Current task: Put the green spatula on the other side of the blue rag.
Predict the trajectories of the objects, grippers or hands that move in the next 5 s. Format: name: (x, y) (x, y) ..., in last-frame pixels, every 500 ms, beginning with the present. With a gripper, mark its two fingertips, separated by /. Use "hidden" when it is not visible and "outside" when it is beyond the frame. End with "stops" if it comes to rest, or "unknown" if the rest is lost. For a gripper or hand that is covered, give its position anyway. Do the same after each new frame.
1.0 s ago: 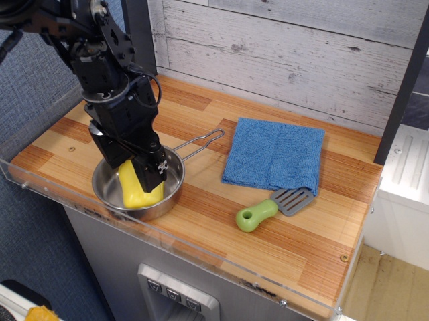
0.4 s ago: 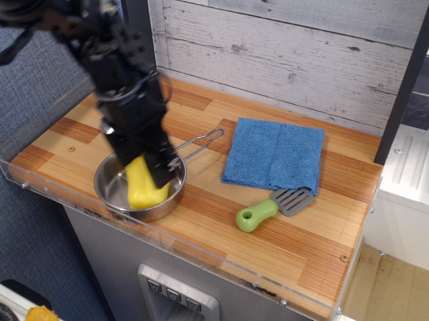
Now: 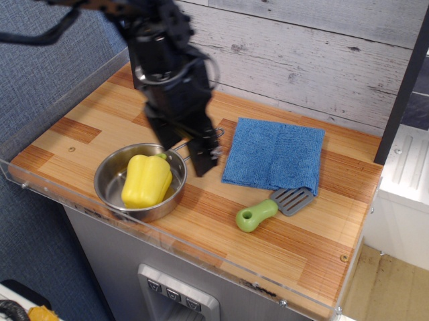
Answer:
green-handled spatula: (274, 209) (274, 209) (271, 209) (265, 211) (253, 190) (219, 163) (183, 129) (170, 110) (158, 107) (158, 117) (163, 121)
black robot gripper: (168, 148)/(202, 175) (229, 168)/(258, 200) (251, 195)/(273, 225) (253, 207)/(268, 226) (242, 188)/(258, 205) (206, 161)/(225, 176) (172, 130)/(191, 141) (160, 111)/(177, 121) (148, 106)/(162, 116) (148, 116)/(163, 126) (152, 121)/(168, 132)

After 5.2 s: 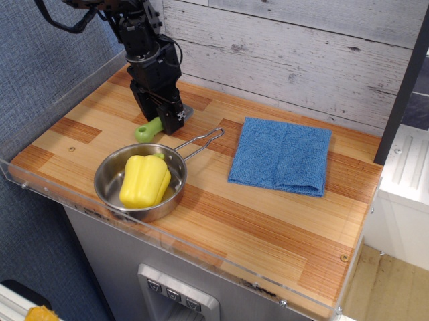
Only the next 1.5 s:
black robot gripper: (153, 123)/(170, 134) (146, 125)/(171, 142) (141, 102)/(169, 119) (148, 85)/(177, 106)

